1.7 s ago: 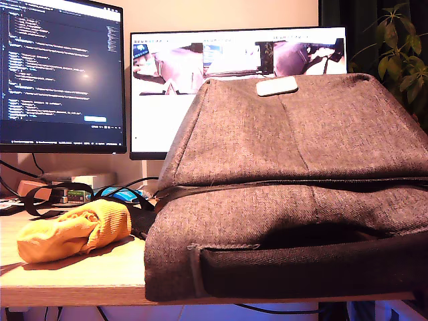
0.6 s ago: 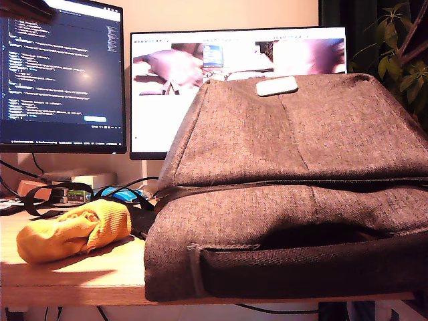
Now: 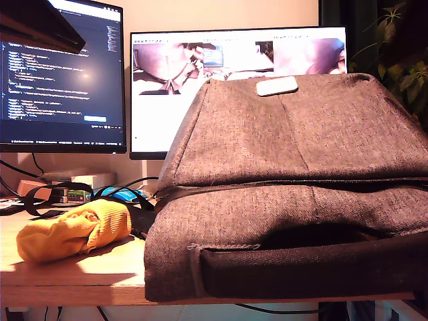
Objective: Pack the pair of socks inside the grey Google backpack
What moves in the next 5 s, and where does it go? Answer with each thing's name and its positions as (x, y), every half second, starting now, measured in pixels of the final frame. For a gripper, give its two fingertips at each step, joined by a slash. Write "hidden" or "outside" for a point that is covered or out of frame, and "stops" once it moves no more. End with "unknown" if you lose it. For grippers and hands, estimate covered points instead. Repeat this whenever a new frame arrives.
grey backpack: (294, 191) (293, 194) (291, 197) (280, 196) (257, 173) (257, 173) (257, 173) (256, 172) (257, 171) (259, 171) (267, 158)
left gripper: (78, 53)/(86, 43) (80, 49)/(88, 39) (83, 45)/(90, 35) (90, 50)/(97, 41) (158, 32)/(172, 15) (277, 72)/(283, 64) (278, 135)/(285, 126) (270, 120)/(278, 104) (269, 114)/(276, 98) (267, 115)/(274, 100) (265, 62)/(273, 50)
right gripper: (383, 57)/(389, 64) (361, 83)/(368, 88) (340, 109)/(347, 112) (335, 114)/(342, 118) (320, 46)/(324, 49) (320, 47)/(324, 49) (320, 47)/(324, 49) (319, 46)/(324, 49) (319, 28)/(346, 32) outside outside

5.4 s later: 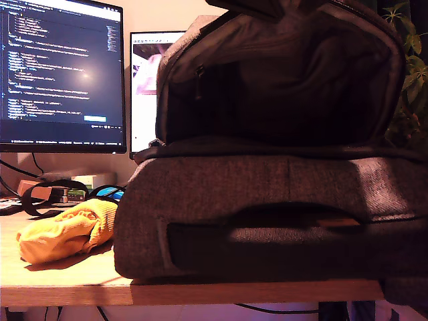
grey backpack: (278, 150) (276, 152) (271, 154) (270, 154) (270, 154) (270, 154) (270, 154) (268, 151) (267, 148) (261, 133) (259, 130)
yellow pair of socks: (73, 231) (73, 231) (73, 231) (73, 231) (73, 231) (73, 231) (71, 232) (74, 194) (77, 156) (96, 83) (148, 54)
left gripper: (276, 21)/(283, 14) (270, 26)/(277, 19) (263, 19)/(270, 13) outside (96, 45)/(120, 47) (54, 147)/(92, 145) (72, 219)/(108, 215) (82, 185)/(109, 184) (92, 150)/(110, 153) (121, 78)/(137, 81) (174, 44)/(188, 47)
right gripper: (299, 13)/(304, 5) (292, 27)/(297, 16) (289, 37)/(294, 23) (288, 39)/(294, 24) (288, 39)/(294, 24) (288, 39)/(293, 24) (287, 39)/(292, 25) (283, 26)/(289, 14) (279, 12)/(285, 3) outside outside

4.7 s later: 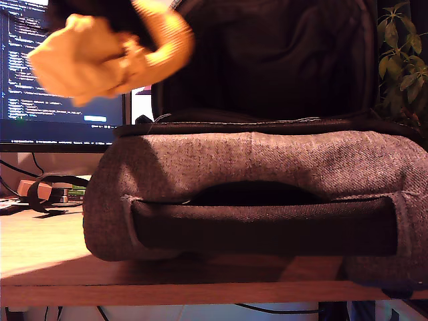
grey backpack: (259, 130) (259, 130) (262, 128) (265, 126) (266, 124) (264, 127) (262, 134) stops
yellow pair of socks: (110, 54) (173, 55) (200, 51) (227, 48) (243, 44) (239, 59) (235, 85) (234, 89) (238, 86) (246, 80) (252, 84)
left gripper: (140, 47)/(156, 51) (196, 42)/(209, 45) (218, 37)/(230, 38) (240, 31)/(251, 32) (253, 25)/(265, 26) (251, 32)/(263, 36) (242, 61)/(254, 64) (231, 86)/(242, 86) (226, 97)/(235, 94) (233, 79)/(243, 73) (237, 79)/(248, 68)

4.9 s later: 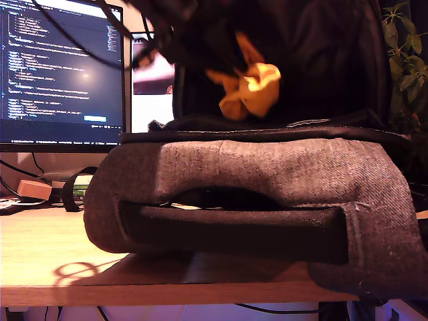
grey backpack: (262, 136) (262, 136) (262, 135) (264, 126) (258, 119) (252, 116) (241, 115) (223, 94) (217, 94) (211, 94) (209, 99)
yellow pair of socks: (249, 83) (277, 94) (303, 102) (306, 91) hidden hidden (324, 97) hidden hidden hidden hidden
left gripper: (237, 78)/(248, 69) (236, 88)/(251, 63) (228, 93)/(247, 56) (155, 46)/(176, 43) (129, 25)/(144, 21) (111, 11)/(121, 6) (111, 11)/(121, 6) outside outside outside outside

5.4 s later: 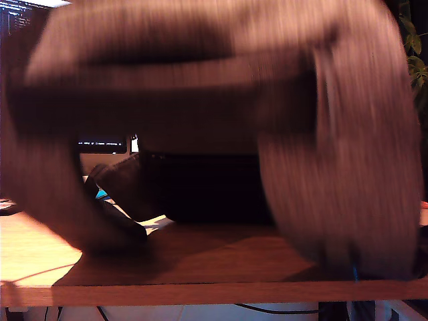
grey backpack: (211, 107) (207, 122) (213, 134) (211, 126) (213, 126) (209, 139) (202, 160) (196, 180) (193, 191) stops
left gripper: outside (164, 107)/(187, 100) (164, 134)/(184, 128) (148, 102)/(170, 96) (139, 17)/(159, 13) outside outside outside outside (107, 10)/(118, 7) (86, 13)/(97, 9)
right gripper: outside outside outside outside outside (227, 28)/(225, 15) (231, 47)/(221, 30) (237, 78)/(216, 55) (239, 75)/(214, 50) outside (261, 14)/(259, 5)

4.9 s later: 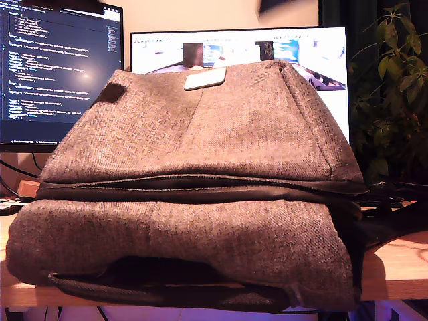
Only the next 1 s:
left gripper: (92, 14)/(104, 10) (59, 11)/(68, 6) outside

